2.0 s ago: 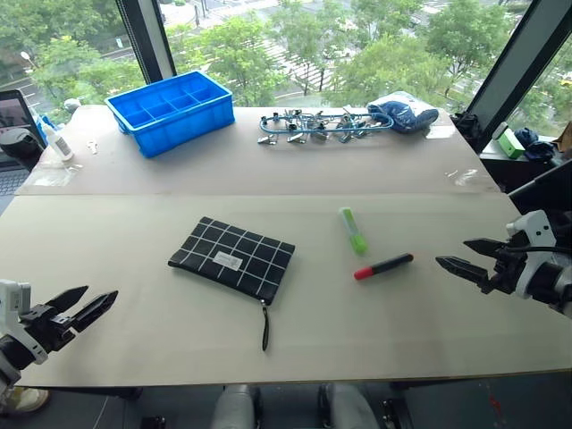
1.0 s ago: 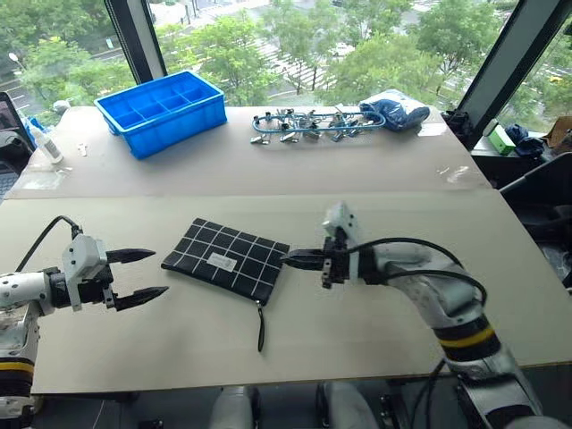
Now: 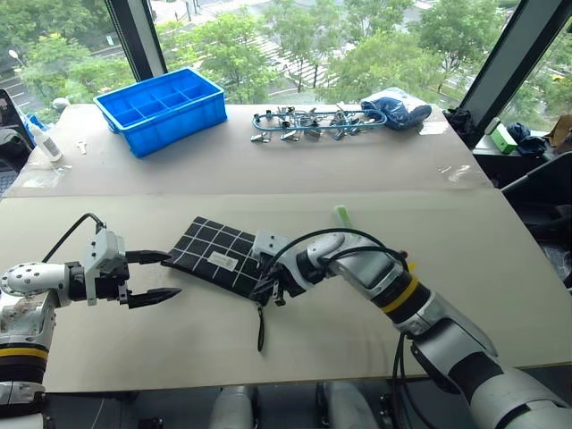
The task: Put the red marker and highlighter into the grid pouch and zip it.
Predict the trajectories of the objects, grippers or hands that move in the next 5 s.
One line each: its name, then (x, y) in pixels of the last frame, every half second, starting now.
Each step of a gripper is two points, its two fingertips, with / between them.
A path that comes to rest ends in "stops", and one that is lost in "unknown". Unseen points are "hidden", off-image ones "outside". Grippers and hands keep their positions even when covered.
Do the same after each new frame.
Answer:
black grid pouch: (228, 259) (239, 255) (245, 253) (245, 253) (245, 252) (243, 250) (241, 247) (242, 246) stops
left gripper: (172, 256)/(181, 290) (173, 255)/(183, 287) (174, 252)/(184, 284) (175, 247)/(186, 279) (178, 249)/(188, 281) (186, 253)/(195, 289) (194, 258)/(202, 298) (198, 265)/(205, 308) (197, 265)/(198, 307) (216, 258)/(219, 302) (226, 258)/(228, 291)
right gripper: (253, 293)/(257, 286) (279, 269)/(282, 264) (294, 251)/(297, 244) (285, 274)/(289, 266) (283, 283)/(288, 275) (284, 266)/(288, 260) (285, 249)/(288, 244) (284, 239)/(287, 235) stops

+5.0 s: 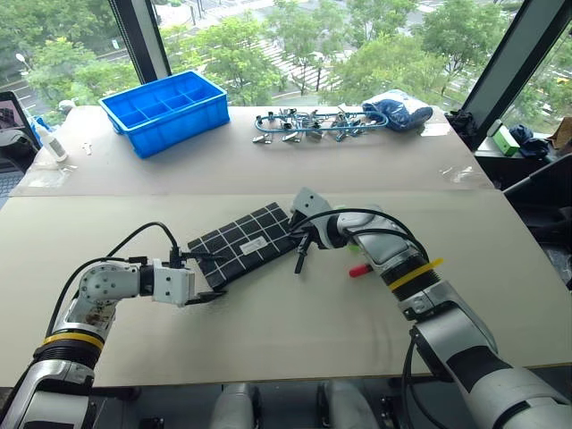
black grid pouch: (246, 245) (248, 240) (253, 238) (256, 238) (265, 236) (273, 223) (275, 222) (277, 222) (279, 222) stops
left gripper: (226, 258)/(228, 291) (230, 275)/(231, 280) (235, 270)/(235, 274) (240, 272)/(240, 276) (246, 267)/(246, 272) (252, 244)/(252, 248) (255, 243)/(255, 247) (256, 242)/(256, 246) stops
right gripper: (288, 238)/(290, 234) (290, 234)/(293, 230) (282, 213)/(298, 200) (391, 256)/(410, 226) (327, 247)/(349, 229) (313, 251)/(336, 236) (314, 239)/(331, 229) (317, 230)/(326, 225) (287, 241)/(292, 237) (262, 248)/(265, 244) (327, 250)/(334, 233)

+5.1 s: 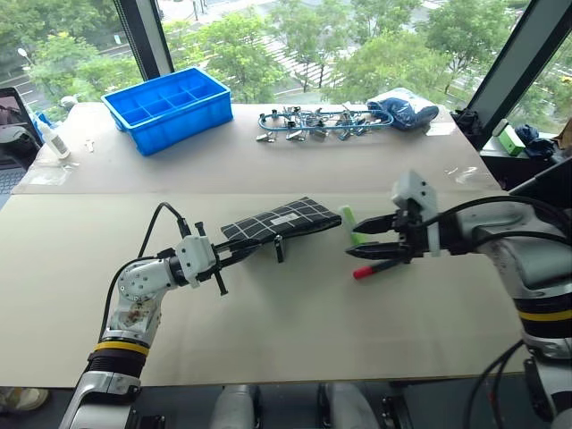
black grid pouch: (282, 222) (281, 222) (271, 222) (272, 223) (275, 222) (278, 222) (280, 223) (282, 227) (283, 225) stops
black marker with red cap: (380, 265) (380, 265) (384, 268) (372, 248) (353, 214) (343, 227) (327, 225) hidden hidden hidden hidden
right gripper: (345, 250)/(352, 230) (386, 266)/(389, 243) (383, 279)/(383, 257) (372, 254)/(373, 244) (351, 221)/(352, 210) (340, 230)/(340, 222) (320, 231)/(320, 222) (299, 237)/(299, 223) (311, 228)/(317, 202) (340, 226)/(352, 208) (344, 239)/(355, 225)

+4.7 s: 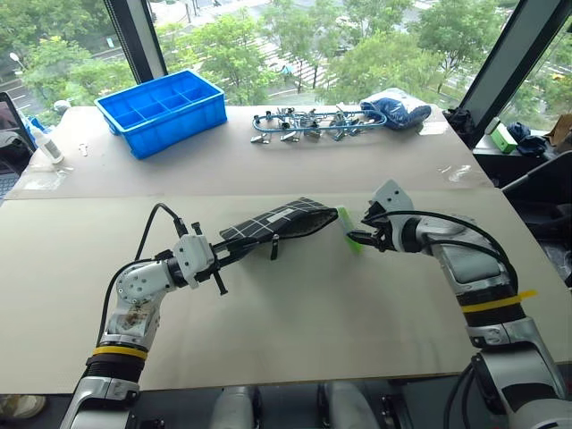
black grid pouch: (282, 222) (282, 222) (283, 222) (284, 222) (285, 223) (289, 224) (290, 224) (292, 224) (293, 224) (293, 222) (303, 226)
green highlighter: (350, 229) (350, 229) (348, 225) (346, 222) (335, 230) (318, 230) hidden hidden hidden hidden hidden
left gripper: (257, 239)/(258, 243) (257, 239)/(258, 243) (260, 238)/(261, 243) (262, 238)/(263, 242) (264, 239)/(265, 243) (266, 239)/(267, 243) (268, 240)/(269, 245) (270, 241)/(270, 246) (272, 241)/(273, 245) stops
right gripper: (346, 234)/(361, 222) (343, 242)/(350, 227) (351, 237)/(356, 221) (358, 232)/(361, 216) (350, 238)/(352, 222) (314, 238)/(316, 223) (333, 253)/(337, 234) (330, 264)/(341, 244) (282, 257)/(294, 246) (282, 248)/(286, 244) (332, 240)/(335, 235)

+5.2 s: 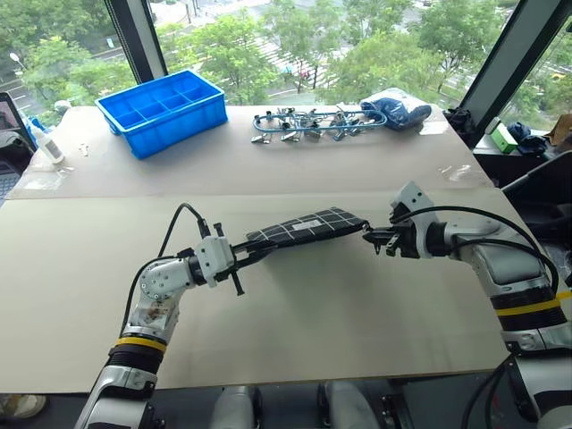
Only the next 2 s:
black grid pouch: (309, 229) (309, 229) (304, 240) (300, 252) (297, 259)
left gripper: (276, 242)/(277, 247) (278, 242)/(279, 247) (256, 240)/(262, 249) (234, 237)/(244, 251) (193, 234)/(209, 247)
right gripper: (363, 237)/(366, 232) (350, 259)/(362, 244) (365, 257)/(377, 240) (380, 256)/(392, 236) (393, 255)/(405, 236)

